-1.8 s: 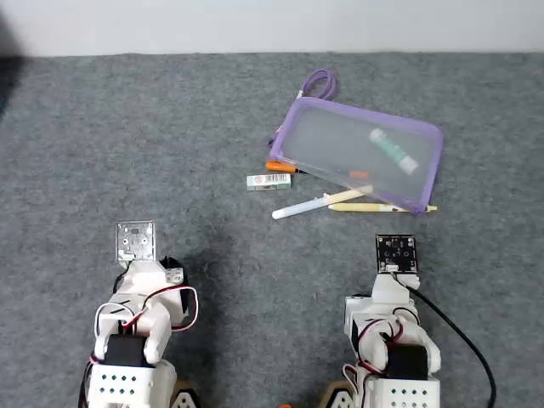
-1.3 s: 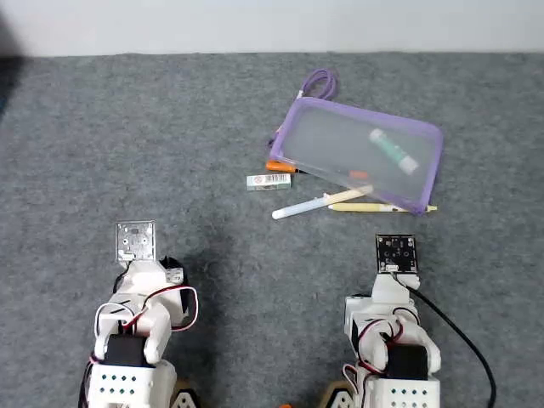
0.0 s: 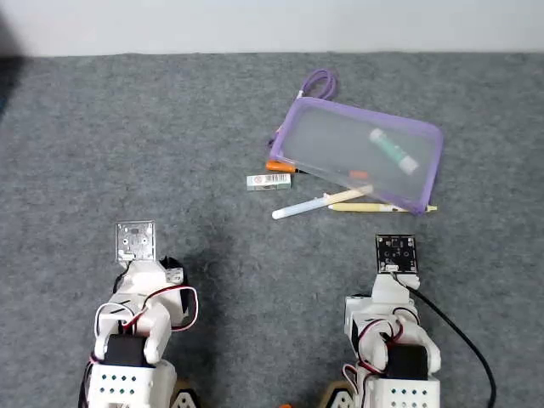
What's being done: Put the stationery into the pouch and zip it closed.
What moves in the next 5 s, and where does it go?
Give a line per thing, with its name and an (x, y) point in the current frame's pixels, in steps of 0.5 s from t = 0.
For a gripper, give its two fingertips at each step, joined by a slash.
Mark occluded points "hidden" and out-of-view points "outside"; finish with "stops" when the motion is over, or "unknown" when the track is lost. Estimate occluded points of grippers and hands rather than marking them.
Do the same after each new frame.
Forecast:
purple mesh zipper pouch: (357, 152) (357, 152) (357, 152) (357, 152) (349, 150) (342, 148) (338, 163) (338, 163) (338, 163) (344, 167) (314, 203)
green and white glue stick: (394, 151) (394, 151) (394, 151) (394, 151) (392, 152) (391, 152) hidden hidden (383, 161) (383, 161) hidden
yellow pen: (382, 207) (382, 207) (382, 207) (382, 207) (382, 207) (382, 207) (373, 214) (373, 214) (373, 214) (374, 216) (373, 232)
right gripper: (360, 298)/(368, 298) (379, 282)/(387, 282) (395, 241)/(403, 242) (408, 184)/(416, 184) (400, 178)/(409, 178) (393, 173)/(401, 173) (368, 219)/(377, 218) (364, 202)/(372, 200) (395, 154)/(408, 151) (395, 169)/(410, 165) (362, 213)/(373, 207)

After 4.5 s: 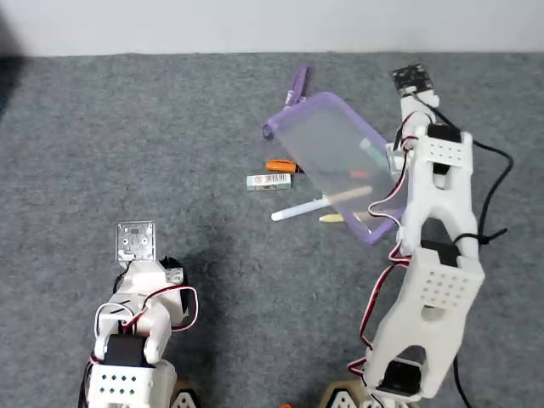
purple mesh zipper pouch: (344, 167) (314, 203) (314, 203) (314, 203) (348, 203) (392, 194) (401, 192) (411, 196) (425, 204) (440, 211) (454, 219)
green and white glue stick: (383, 161) hidden hidden (377, 167) (380, 166) hidden (441, 121) stops
orange and black marker: (317, 170) (317, 170) (317, 170) (317, 170) hidden (317, 170) (317, 170) (316, 176) (317, 184) (319, 191) (320, 199)
small box with barcode: (269, 181) (269, 181) (269, 181) (269, 181) (269, 181) (269, 181) (269, 181) (269, 183) (269, 187) (269, 190) (269, 194)
pale blue and cream pen: (321, 203) (321, 203) (321, 203) (321, 203) hidden (321, 203) (321, 203) (323, 205) (324, 210) (325, 215) (326, 221)
yellow pen: (374, 216) (373, 232) stops
right gripper: (395, 169)/(410, 165) (362, 213)/(373, 207) (344, 184)/(356, 177) (272, 174)/(282, 167) (286, 235)/(296, 228) (366, 217)/(375, 210) (333, 165)/(350, 154) (318, 173)/(349, 155) (323, 188)/(355, 168) (330, 199)/(360, 179) (337, 210)/(365, 190)

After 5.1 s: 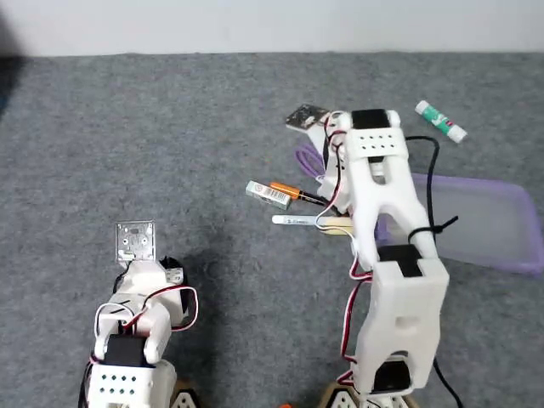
purple mesh zipper pouch: (457, 221) (457, 221) (457, 211) (453, 210) (433, 210) (374, 189) (347, 209) (324, 224) (315, 223) (306, 222) (302, 210)
left gripper: (160, 265)/(167, 262) (160, 265)/(167, 262) (160, 265)/(167, 262) (160, 265)/(167, 262) (160, 265)/(167, 262) (159, 266)/(167, 263) (158, 271)/(165, 270) (154, 261)/(162, 262) (156, 211)/(187, 217) (183, 192)/(248, 210) (197, 175)/(262, 193)
right gripper: (338, 212)/(366, 192) (339, 214)/(353, 203) (356, 173)/(364, 167) (393, 122)/(402, 114) (413, 105)/(425, 96) (367, 96)/(379, 88) (319, 119)/(331, 111) (280, 137)/(292, 130) (266, 131)/(278, 124) (245, 124)/(258, 118) (246, 126)/(259, 119)

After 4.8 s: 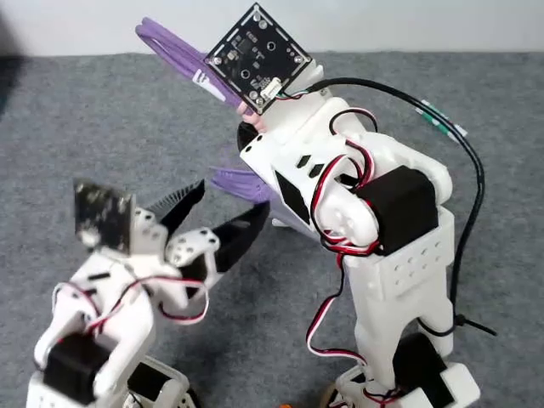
purple mesh zipper pouch: (302, 210) (303, 210) (294, 215) (288, 212) (287, 197) (285, 182) (277, 182) (261, 186) (250, 194) (247, 200) (243, 201)
left gripper: (204, 179)/(269, 201) (186, 168)/(250, 181) (193, 174)/(254, 187) (181, 175)/(242, 186) (139, 167)/(207, 174) (97, 160)/(171, 161) (84, 157)/(159, 155) (86, 157)/(160, 155) (88, 162)/(161, 161) (102, 170)/(174, 173) (121, 177)/(189, 185)
right gripper: (245, 125)/(258, 118) (249, 127)/(262, 121) (250, 118)/(263, 111) (253, 107)/(266, 100) (258, 93)/(271, 87) (263, 80)/(276, 73) (259, 74)/(272, 67) (226, 93)/(239, 86) (200, 115)/(211, 106) (191, 128)/(202, 119) (182, 144)/(193, 134)

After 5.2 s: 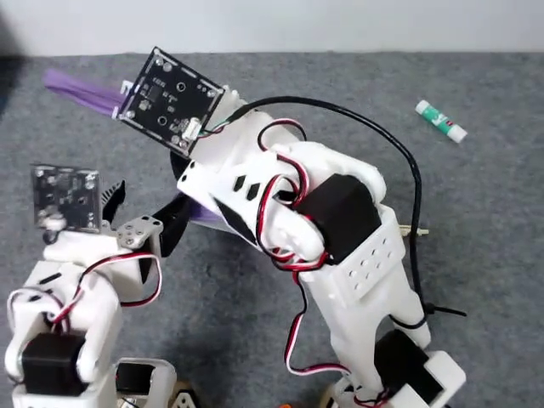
purple mesh zipper pouch: (237, 202) (235, 206) (218, 208) (223, 200) (222, 193) (215, 187) (209, 182) (195, 201) (181, 220) (176, 233) (177, 243)
small box with barcode: hidden hidden hidden (269, 195) (272, 192) (276, 186) (281, 181) stops
left gripper: (124, 179)/(189, 190) (125, 193)/(188, 199) (141, 212)/(149, 212) (147, 217)/(154, 218) (150, 214)/(157, 215) (151, 206)/(159, 207) (152, 197)/(160, 198) (137, 212)/(145, 212) (121, 227)/(129, 226) (117, 236)/(126, 235) (122, 241)/(129, 241)
right gripper: (175, 154)/(185, 144) (174, 156)/(184, 146) (205, 178)/(215, 169) (267, 148)/(278, 141) (295, 135)/(306, 129) (299, 133)/(310, 127) (303, 132)/(314, 125) (317, 146)/(336, 137) (331, 161)/(359, 148) (325, 175)/(353, 160) (305, 188)/(327, 172)

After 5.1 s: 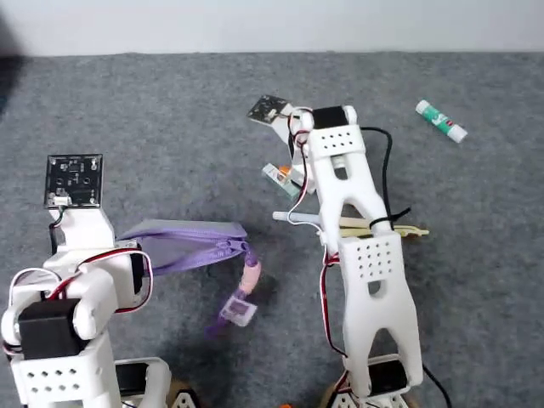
purple mesh zipper pouch: (178, 245) (178, 245) (178, 245) (178, 245) (178, 238) (179, 228) stops
orange and black marker: (326, 192) (319, 194) (312, 174) (295, 179) (258, 187) (211, 168) (180, 146) (230, 186) (237, 216) (193, 198) (166, 187)
pale blue and cream pen: (327, 220) (326, 225) (323, 235) (323, 235) hidden hidden hidden hidden hidden hidden (323, 235)
yellow pen: (372, 232) (374, 241) (373, 262) (373, 262) hidden hidden hidden (373, 262) hidden hidden (373, 262)
left gripper: (122, 242)/(130, 242) (122, 242)/(130, 242) (122, 242)/(130, 242) (122, 242)/(130, 242) (123, 234)/(131, 234) (125, 221)/(133, 221) stops
right gripper: (301, 190)/(322, 174) (298, 187)/(306, 180) (290, 155)/(297, 149) (275, 153)/(285, 146) (239, 167)/(255, 156) (193, 146)/(212, 136) (163, 122)/(183, 114) (216, 157)/(236, 152) (223, 187)/(243, 183) (174, 177)/(193, 168) (144, 171)/(163, 159)

